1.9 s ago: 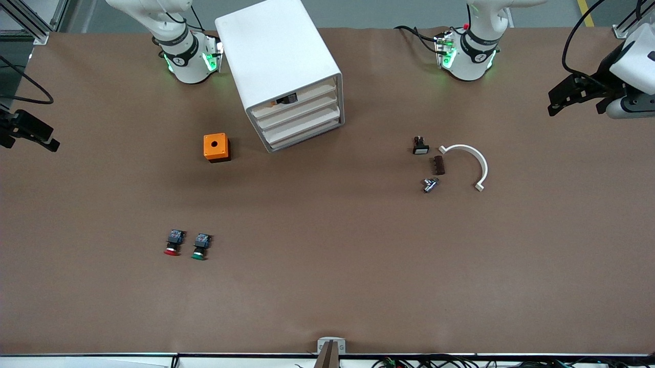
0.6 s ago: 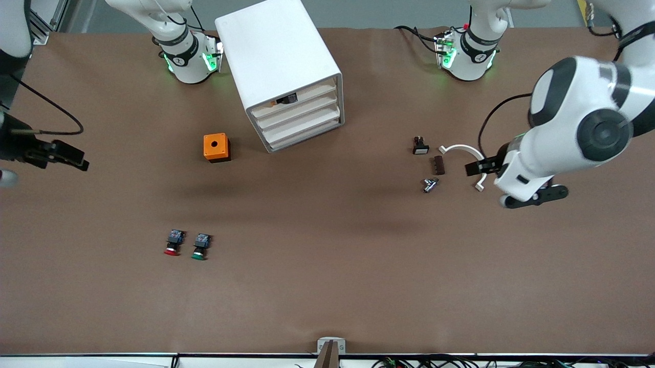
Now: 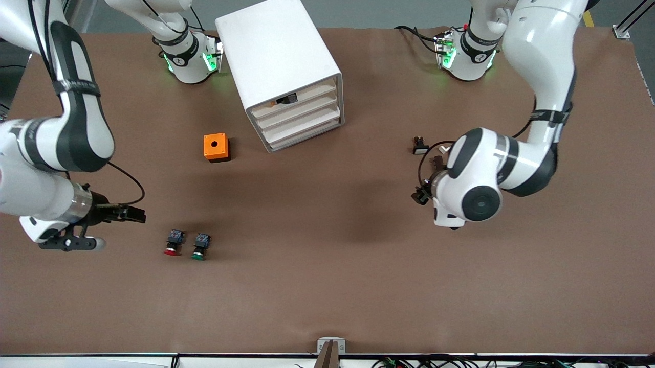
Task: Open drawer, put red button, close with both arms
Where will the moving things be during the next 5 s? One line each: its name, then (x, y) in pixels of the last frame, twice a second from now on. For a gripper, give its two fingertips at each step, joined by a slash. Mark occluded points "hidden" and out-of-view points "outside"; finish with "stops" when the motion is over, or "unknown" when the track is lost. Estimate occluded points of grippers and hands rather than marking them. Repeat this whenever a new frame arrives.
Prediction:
red push button: (174, 242) (174, 242) (174, 242) (173, 243) (171, 245) (165, 251) (170, 247) (217, 214) (272, 174) (305, 161) (311, 160)
white cabinet drawer: (287, 88) (287, 88) (287, 88) (287, 88) (287, 88) (289, 93) (305, 124) (308, 132) stops
robot's left gripper: (419, 188)/(442, 167) (369, 169)/(379, 143) (338, 151)/(339, 129) (316, 131)/(313, 118) (305, 116)/(302, 106) (306, 118)/(305, 115) (328, 157)/(328, 154) (332, 170)/(332, 153) (371, 201)/(371, 175) (411, 219)/(414, 190) (423, 218)/(432, 190)
robot's right gripper: (111, 218)/(142, 219) (135, 230)/(163, 232) (154, 233)/(180, 238) (161, 233)/(183, 238) (168, 234)/(179, 236) (160, 242)/(172, 244) (155, 244)/(168, 246) (214, 203)/(225, 210) (278, 161)/(286, 172) (312, 150)/(317, 162) (316, 149)/(320, 162)

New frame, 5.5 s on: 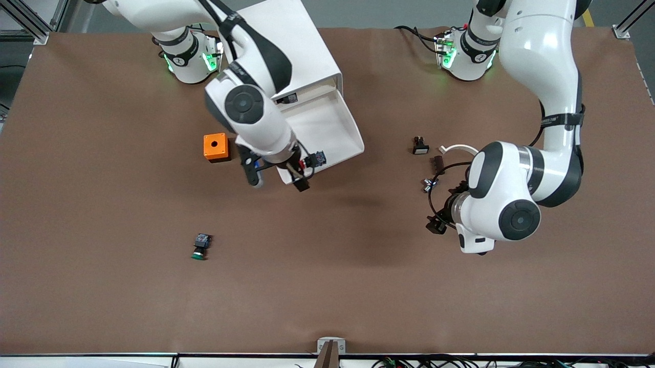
red push button: (312, 160) (312, 160) (312, 160) (306, 148) (299, 134) (293, 120) (292, 118) stops
white cabinet drawer: (309, 134) (309, 134) (309, 134) (303, 122) (296, 108) (290, 95) (289, 92) stops
robot's left gripper: (430, 218)/(449, 193) (423, 209)/(452, 194) (383, 201)/(411, 191) (344, 175)/(372, 167) (317, 149)/(344, 142) (302, 130)/(328, 123) (299, 124)/(324, 116) (311, 148)/(337, 137) (387, 185)/(418, 171) (468, 187)/(506, 174) (499, 176)/(541, 168)
robot's right gripper: (296, 156)/(306, 183) (224, 184)/(240, 210) (157, 182)/(181, 204) (79, 155)/(109, 169) (52, 147)/(86, 155) (47, 149)/(84, 157) (46, 147)/(85, 151) (33, 145)/(73, 149) (28, 140)/(68, 144) stops

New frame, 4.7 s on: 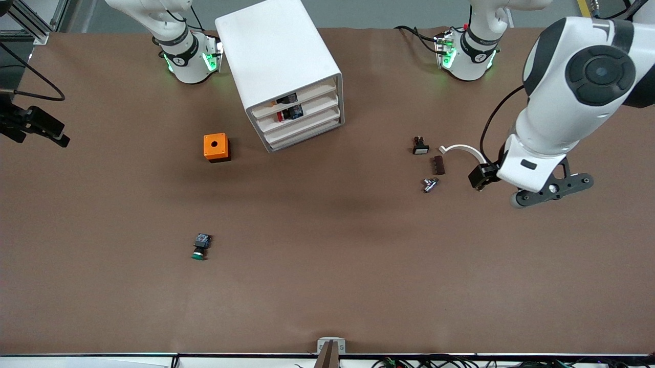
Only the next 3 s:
robot's left gripper: (480, 186)/(519, 174) (514, 165)/(558, 159) (542, 135)/(586, 132) (544, 129)/(588, 125) (546, 125)/(590, 123) (548, 116)/(592, 114) unknown

